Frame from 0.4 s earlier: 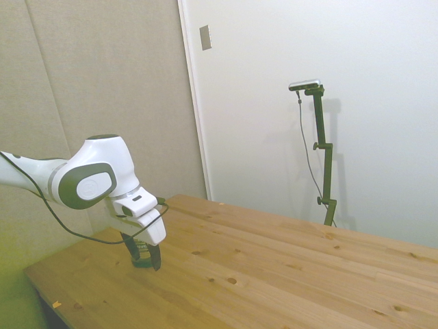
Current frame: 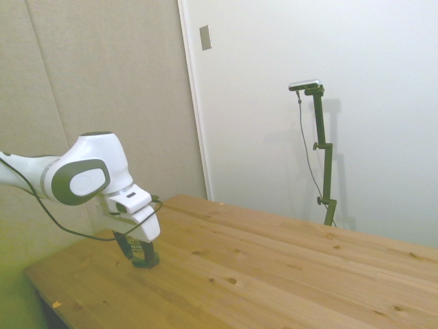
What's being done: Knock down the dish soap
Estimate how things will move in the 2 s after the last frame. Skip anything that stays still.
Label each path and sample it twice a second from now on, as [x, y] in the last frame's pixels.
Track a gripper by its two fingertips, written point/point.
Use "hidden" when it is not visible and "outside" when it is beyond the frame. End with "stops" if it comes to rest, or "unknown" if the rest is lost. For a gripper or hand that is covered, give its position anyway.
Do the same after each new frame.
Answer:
clear Dawn dish soap bottle: [142, 239] [142, 239] [142, 239] [142, 239] [153, 233]
gripper: [149, 264]/[130, 255] [137, 250]/[120, 245] [137, 236]/[129, 235] [138, 225]/[137, 225] [145, 219]/[145, 219]

